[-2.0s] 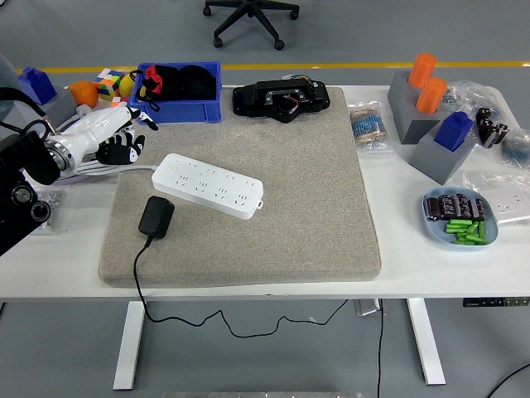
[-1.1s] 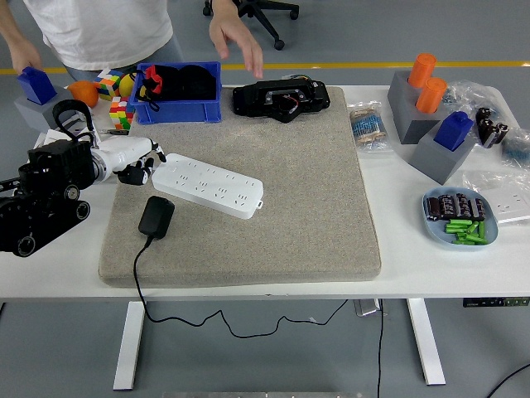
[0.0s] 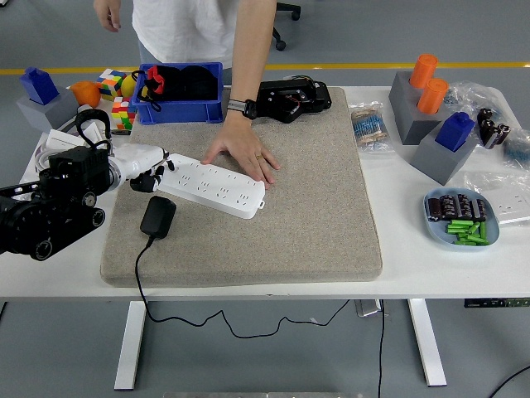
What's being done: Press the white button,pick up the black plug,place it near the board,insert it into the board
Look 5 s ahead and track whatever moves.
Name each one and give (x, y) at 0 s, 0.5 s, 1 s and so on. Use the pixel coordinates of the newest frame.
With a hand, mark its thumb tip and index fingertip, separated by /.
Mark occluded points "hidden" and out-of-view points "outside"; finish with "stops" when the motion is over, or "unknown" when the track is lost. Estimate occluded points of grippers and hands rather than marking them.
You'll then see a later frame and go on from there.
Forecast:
black plug: (158, 217) (157, 217) (157, 217) (157, 217) (157, 217) (159, 217) (164, 217) (168, 213) (172, 211) (171, 176) (176, 179)
white and black robot hand: (161, 167)/(172, 169) (166, 150)/(181, 150) (163, 163)/(176, 153) (180, 209)/(164, 154) (177, 225)/(160, 172) (169, 236)/(159, 190) (172, 240)/(166, 196) (176, 235)/(171, 192) (180, 232)/(176, 188) (179, 199)/(175, 154) (183, 201)/(181, 158)
human hand on the left: (118, 27)/(116, 32) (118, 32)/(117, 36) (123, 71)/(113, 75) (126, 80)/(118, 88) stops

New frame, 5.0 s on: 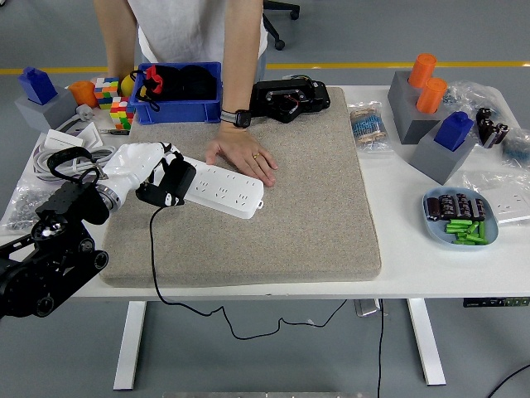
white and black robot hand: (183, 201)/(181, 158) (180, 203)/(179, 161) (179, 202)/(180, 159) (176, 203)/(178, 161) (175, 204)/(177, 161) (175, 207)/(178, 164) (177, 208)/(180, 161) (188, 207)/(188, 145) (205, 200)/(194, 143) (198, 212)/(185, 158) (194, 221)/(178, 169)
human hand on the right: (210, 163)/(262, 182) (210, 163)/(262, 182) (210, 163)/(262, 182) (210, 163)/(262, 182) (212, 165)/(261, 182) (220, 173)/(258, 186) (222, 175)/(258, 188) (221, 176)/(259, 189) (218, 175)/(260, 190) stops
human hand on the left: (127, 80)/(118, 88) (127, 80)/(118, 88) (127, 80)/(118, 88) (127, 80)/(118, 88) (127, 80)/(118, 88) (127, 80)/(118, 88) (126, 72)/(118, 81) (118, 46)/(112, 56) (114, 56)/(107, 60) (149, 49)/(146, 54) (158, 45)/(155, 49)

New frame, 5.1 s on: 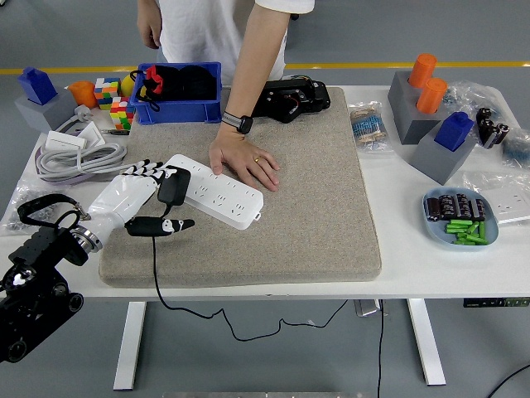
black plug: (174, 186) (173, 183) (177, 180) (178, 180) (179, 179) (182, 173) stops
white power strip: (209, 192) (209, 192) (209, 192) (209, 192) (209, 189) (210, 178) (212, 174) stops
white and black robot hand: (194, 223)/(176, 171) (192, 222)/(175, 171) (203, 220)/(186, 170) (206, 212)/(189, 164) (201, 186)/(186, 138) (154, 144)/(128, 98) (87, 128)/(50, 92) (54, 129)/(12, 99) (42, 131)/(1, 102) (36, 133)/(0, 104) (29, 131)/(0, 102)
human hand on the right: (217, 173)/(255, 188) (218, 174)/(256, 188) (218, 174)/(256, 188) (218, 174)/(258, 189) (226, 175)/(267, 191) (240, 170)/(266, 186) (241, 164)/(269, 179) outside outside outside outside

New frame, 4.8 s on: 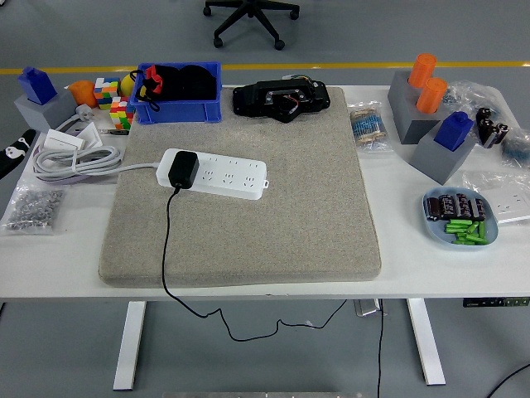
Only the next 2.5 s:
white and black robot hand: (34, 131)/(0, 103) (23, 130)/(0, 102) (22, 123)/(0, 95) (28, 117)/(0, 89) (32, 116)/(0, 88) (35, 116)/(0, 87)

